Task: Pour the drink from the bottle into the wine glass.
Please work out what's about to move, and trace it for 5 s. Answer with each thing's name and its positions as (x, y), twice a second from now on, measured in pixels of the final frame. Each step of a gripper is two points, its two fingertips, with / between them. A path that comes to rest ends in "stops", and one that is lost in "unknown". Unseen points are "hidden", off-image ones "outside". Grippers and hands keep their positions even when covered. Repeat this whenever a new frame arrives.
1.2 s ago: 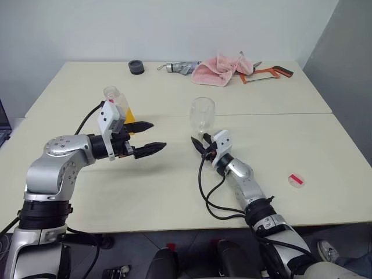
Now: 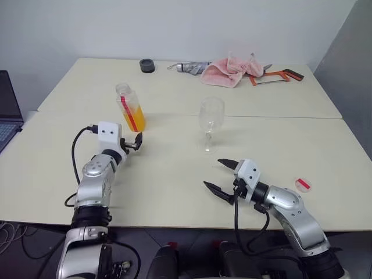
clear bottle of orange drink with red stripe: (131, 109) (131, 109) (137, 108) (146, 107) (182, 88) (190, 84) (190, 83) (190, 78) (189, 75) (188, 71) (189, 69)
left gripper: (108, 131)/(141, 132) (111, 117)/(143, 118) (120, 110)/(147, 111) (133, 105)/(154, 108) (172, 85)/(189, 95) (187, 75)/(191, 92) (192, 72)/(188, 91) (192, 66)/(186, 87) (192, 61)/(185, 83) (190, 57)/(184, 79) (191, 56)/(186, 78)
right gripper: (203, 181)/(217, 160) (198, 177)/(213, 155) (197, 171)/(213, 148) (201, 163)/(218, 142) (220, 146)/(243, 129) (226, 137)/(250, 121) (224, 139)/(247, 121) (222, 143)/(245, 124) (223, 144)/(245, 126) stops

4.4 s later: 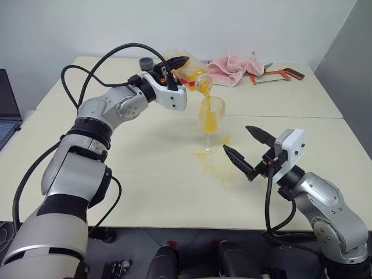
clear bottle of orange drink with red stripe: (188, 71) (189, 69) (190, 68) (191, 66) (192, 65) (193, 63) (193, 64) (179, 77) (133, 110) (128, 112) (126, 113)
left gripper: (189, 58)/(183, 80) (191, 56)/(185, 78) (192, 55)/(187, 77) (193, 53)/(188, 75) (194, 51)/(189, 73) (194, 50)/(189, 72) (194, 51)/(191, 73) (174, 69)/(183, 86) (119, 112)/(142, 113) (110, 120)/(140, 121) (105, 126)/(139, 127)
right gripper: (223, 144)/(245, 126) (223, 146)/(245, 128) (223, 147)/(245, 129) (222, 148)/(244, 130) (220, 150)/(243, 132) (220, 150)/(242, 133) (219, 149)/(242, 131) (217, 150)/(239, 130) (211, 167)/(226, 142) (207, 172)/(221, 147) (210, 177)/(224, 153)

